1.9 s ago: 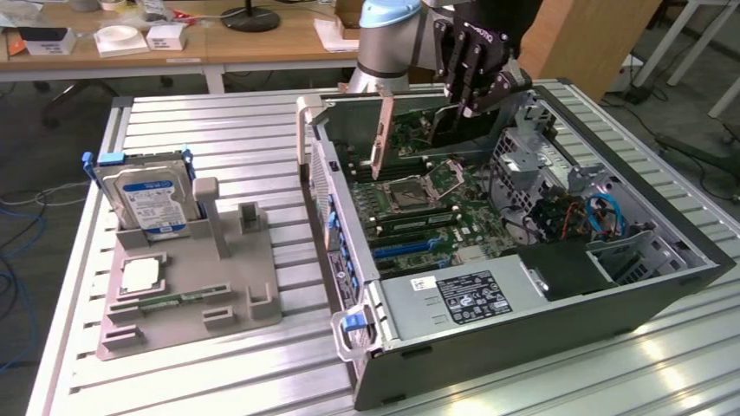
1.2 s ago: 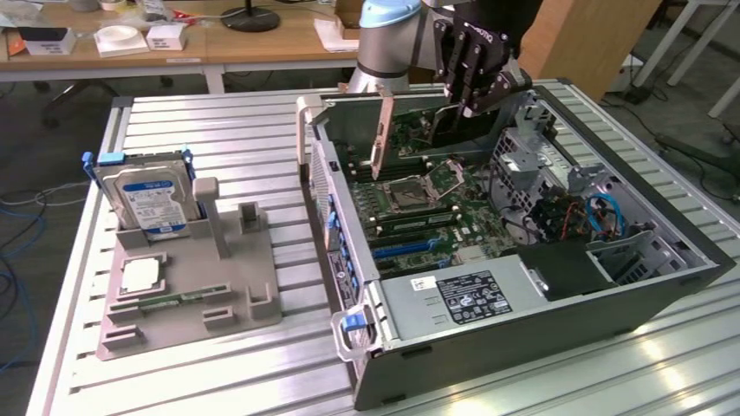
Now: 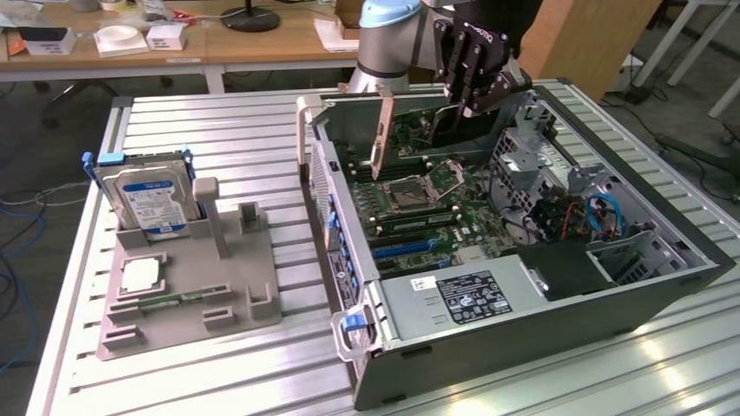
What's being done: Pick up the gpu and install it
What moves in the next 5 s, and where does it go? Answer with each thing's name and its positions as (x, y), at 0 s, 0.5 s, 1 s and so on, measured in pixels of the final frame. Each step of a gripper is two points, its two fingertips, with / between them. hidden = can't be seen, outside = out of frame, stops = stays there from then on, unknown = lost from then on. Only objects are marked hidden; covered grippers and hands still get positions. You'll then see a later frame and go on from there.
gripper: (449, 123)/(457, 131) (450, 123)/(457, 131) (450, 123)/(457, 132) (451, 123)/(457, 132) (452, 124)/(458, 133) (456, 124)/(461, 133) (456, 127)/(462, 136) (455, 131)/(461, 139) (454, 135)/(460, 144) stops

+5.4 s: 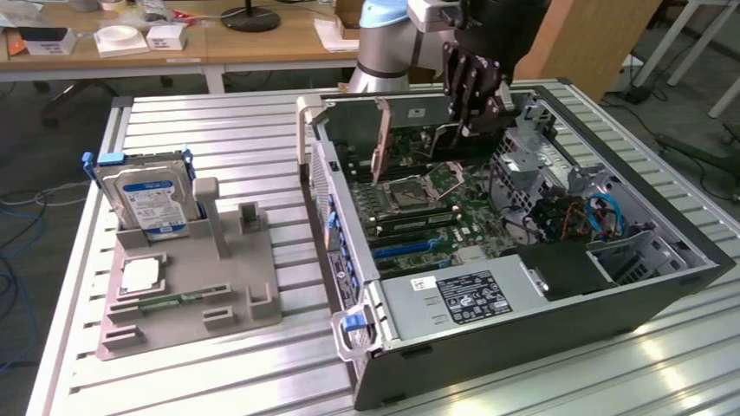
green graphics card with metal bracket: (434, 146) (432, 148) (430, 151) (429, 153) (427, 156) (426, 160) (425, 165) (424, 170) (422, 172) (422, 175) (423, 179)
gripper: (452, 140)/(457, 149) (450, 143)/(456, 152) (448, 146)/(454, 155) (446, 147)/(451, 156) (444, 151)/(449, 160) (445, 156)/(450, 164) (443, 161)/(448, 170) (442, 165)/(447, 174) (439, 166)/(444, 175) (440, 169)/(445, 178) (441, 174)/(446, 183)

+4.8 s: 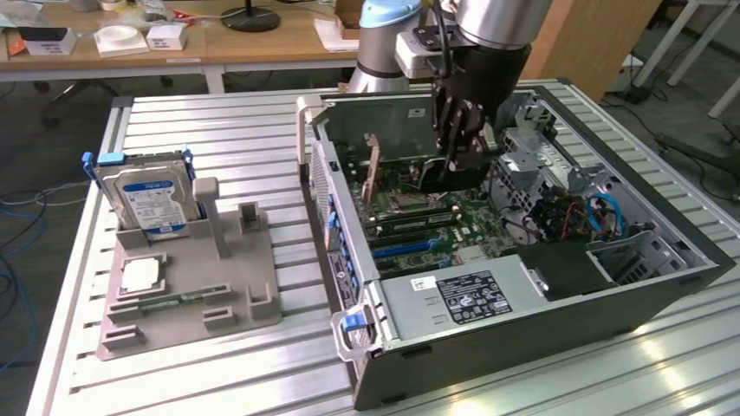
green graphics card with metal bracket: (423, 177) (424, 180) (424, 183) (423, 187) (423, 191) (422, 195) (421, 199) (420, 203) (418, 207) stops
gripper: (441, 172)/(446, 181) (442, 175)/(447, 184) (442, 177)/(447, 186) (442, 181)/(447, 190) (441, 184)/(446, 194) (440, 188)/(444, 198) (438, 193)/(443, 202) (437, 197)/(441, 206) (435, 201)/(440, 210) stops

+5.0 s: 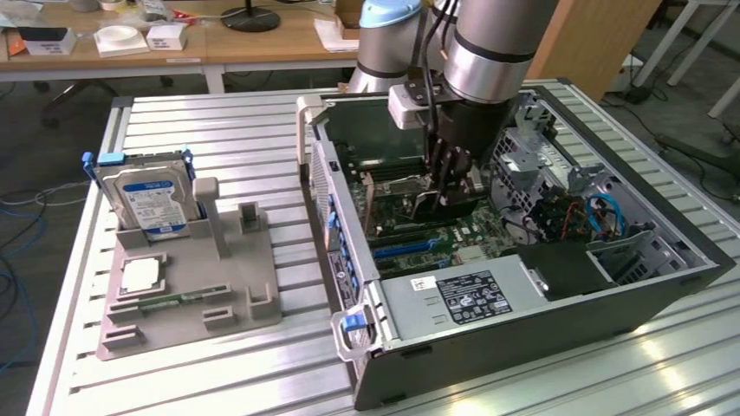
green graphics card with metal bracket: (416, 210) (415, 212) (414, 215) (413, 217) (412, 219) (411, 221) (411, 223) (410, 224) (408, 226) stops
gripper: (433, 204)/(438, 213) (432, 205)/(436, 214) (430, 209)/(435, 218) (430, 211)/(434, 220) (429, 214)/(433, 223) (428, 217)/(432, 226) (427, 218)/(431, 227) (426, 219)/(430, 228) (424, 222)/(429, 231) stops

